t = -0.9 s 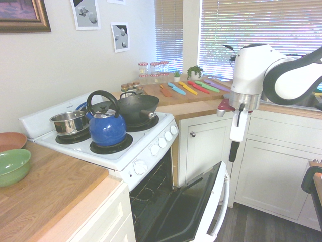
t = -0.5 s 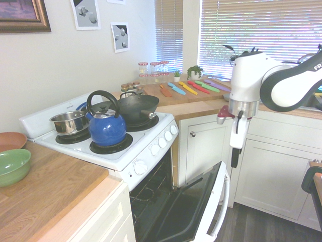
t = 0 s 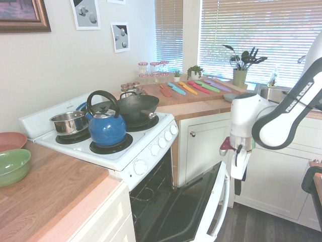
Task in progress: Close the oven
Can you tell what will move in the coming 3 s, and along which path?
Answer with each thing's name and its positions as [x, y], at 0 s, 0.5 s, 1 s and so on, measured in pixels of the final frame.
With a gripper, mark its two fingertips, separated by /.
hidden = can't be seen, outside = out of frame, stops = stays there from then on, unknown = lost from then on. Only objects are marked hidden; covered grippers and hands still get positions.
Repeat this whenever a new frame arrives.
white oven door: [190, 209] [190, 209] [188, 209] [179, 210] [169, 210] [164, 206] [159, 201]
robot gripper: [237, 195]/[243, 181] [226, 215]/[231, 207] [213, 216]/[216, 210] [198, 205]/[202, 199] [185, 207]/[193, 193] [178, 199]/[186, 185] [170, 192]/[178, 178]

